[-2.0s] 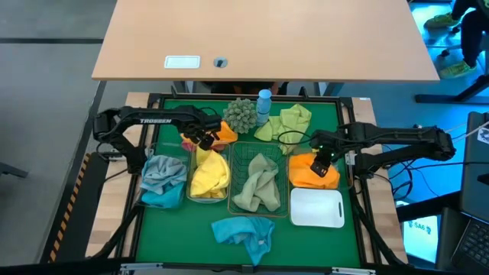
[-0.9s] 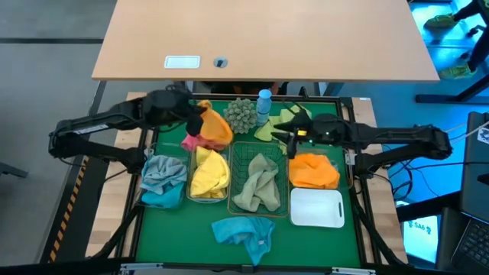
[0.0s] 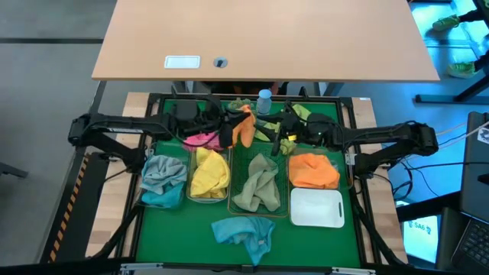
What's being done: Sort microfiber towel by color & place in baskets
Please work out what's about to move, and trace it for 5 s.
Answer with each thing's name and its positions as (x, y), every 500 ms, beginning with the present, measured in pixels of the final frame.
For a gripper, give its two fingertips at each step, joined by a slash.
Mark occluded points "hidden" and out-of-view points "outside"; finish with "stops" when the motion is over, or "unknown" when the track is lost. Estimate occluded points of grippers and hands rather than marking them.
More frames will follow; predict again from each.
orange towel: (243, 127) (246, 129) (247, 130) (247, 132) (248, 134) (265, 132) (292, 134) (311, 145) (318, 156) (320, 159) (321, 162)
robot's left gripper: (249, 114)/(249, 114) (261, 117)/(261, 117) (262, 121)/(262, 121) (261, 119)/(261, 119) (262, 120)/(262, 120) (260, 115)/(262, 118) (260, 116)/(262, 120) (260, 117)/(262, 121) (260, 115)/(261, 119) (258, 112)/(260, 115) (258, 111)/(260, 115)
robot's right gripper: (254, 125)/(257, 117) (253, 128)/(255, 120) (253, 140)/(253, 131) (253, 134)/(254, 125) (254, 130)/(254, 129) (272, 128)/(272, 128) (309, 120)/(309, 120) (330, 138)/(330, 138) (346, 154)/(346, 154) (360, 155)/(360, 155) (338, 148)/(338, 148)

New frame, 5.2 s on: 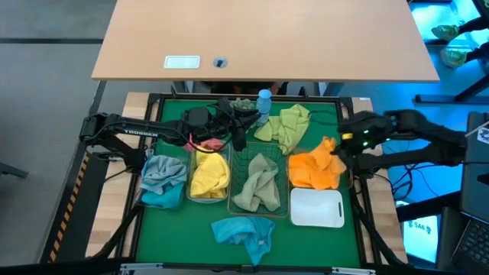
robot's left gripper: (258, 111)/(260, 115) (256, 109)/(258, 113) (240, 106)/(242, 110) (220, 106)/(222, 110) stops
robot's right gripper: (330, 154)/(330, 154) (315, 172)/(315, 172) (311, 176)/(312, 175) (309, 179)/(310, 177) (305, 182)/(308, 178) (302, 156)/(305, 149) (297, 119)/(302, 113) (297, 112)/(303, 108) (294, 113)/(300, 110) (292, 120)/(297, 117) (294, 118)/(295, 118)

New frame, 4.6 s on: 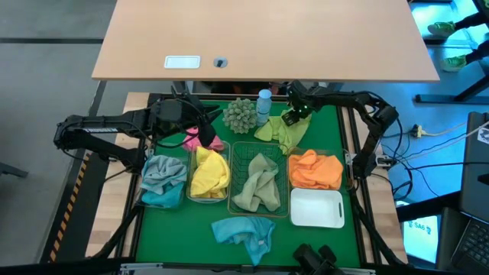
lime green towel: (293, 127) (295, 122) (296, 118) (297, 116) (299, 123) (282, 160) (274, 166) (265, 172) (257, 177) stops
robot's left gripper: (220, 107)/(222, 111) (219, 106)/(222, 110) (197, 100)/(200, 103) (193, 104)/(196, 107) (204, 106)/(206, 109) (205, 107)/(208, 110) (205, 107)/(208, 110) (204, 106)/(207, 109) (200, 110)/(202, 113) (198, 107)/(200, 110) (200, 118)/(203, 120)
robot's right gripper: (292, 120)/(297, 117) (296, 118)/(296, 118) (301, 106)/(301, 106) (309, 96)/(309, 96) (310, 110)/(310, 110) (289, 152)/(289, 152) (261, 171)/(261, 170) (260, 173)/(260, 173) (260, 177)/(261, 170) stops

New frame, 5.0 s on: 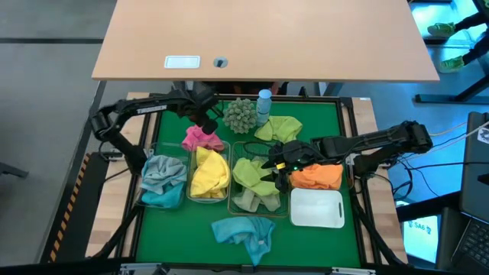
pink towel: (202, 137) (202, 137) (202, 137) (202, 137) (202, 137) (202, 138) (201, 139) (201, 139) (204, 129) (208, 117) (219, 126)
robot's left gripper: (200, 118)/(203, 120) (201, 119)/(203, 122) (200, 119)/(203, 121) (200, 119)/(203, 122) (202, 122)/(206, 125) (202, 118)/(209, 125) (202, 128)/(209, 135) (204, 128)/(206, 130) (203, 119)/(204, 119) (201, 104)/(201, 105) (212, 114)/(212, 115)
robot's right gripper: (261, 179)/(262, 168) (262, 180)/(263, 169) (262, 180)/(263, 169) (262, 180)/(263, 169) (262, 180)/(263, 169) (262, 180)/(263, 169) (262, 179)/(263, 169) (262, 180)/(263, 169) (262, 179)/(263, 169) (247, 165)/(248, 154) (244, 151)/(245, 137)

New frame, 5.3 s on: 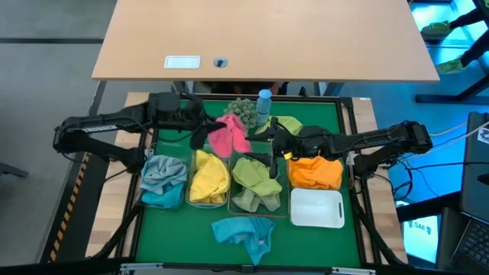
pink towel: (228, 135) (243, 149) (242, 149) (252, 159) (269, 175) (285, 190) (316, 198) (318, 205) stops
robot's left gripper: (225, 124)/(225, 124) (241, 137)/(241, 138) (243, 141)/(243, 142) (243, 143)/(243, 144) (242, 143)/(242, 147) (233, 150)/(234, 155) (233, 152)/(233, 158) (234, 166)/(234, 172) (226, 203)/(223, 209) (220, 230)/(218, 237) (220, 234)/(219, 240)
robot's right gripper: (244, 153)/(245, 139) (245, 148)/(247, 134) (245, 151)/(247, 138) (243, 149)/(244, 146) (251, 152)/(251, 151) (287, 181)/(287, 180) (317, 203)/(317, 203) (318, 205)/(318, 204) (314, 205)/(314, 203) (314, 211)/(316, 201) (313, 212)/(317, 200)

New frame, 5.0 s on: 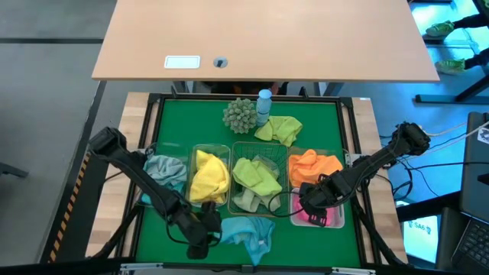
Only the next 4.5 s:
blue towel: (247, 235) (247, 235) (247, 235) (248, 236) (245, 234) (233, 227) (222, 221) (207, 203) (177, 173) (161, 164)
robot's left gripper: (220, 234)/(219, 240) (221, 234)/(220, 240) (226, 231)/(226, 237) (229, 229)/(229, 235) (230, 232)/(229, 236) (228, 236)/(228, 236) (222, 229)/(222, 229) (202, 200)/(202, 200) (167, 162)/(167, 162) (147, 149)/(147, 149)
robot's right gripper: (313, 212)/(317, 200) (314, 212)/(317, 201) (314, 213)/(317, 202) (316, 216)/(319, 204) (318, 216)/(321, 205) (305, 207)/(308, 195) (300, 202)/(303, 190) stops

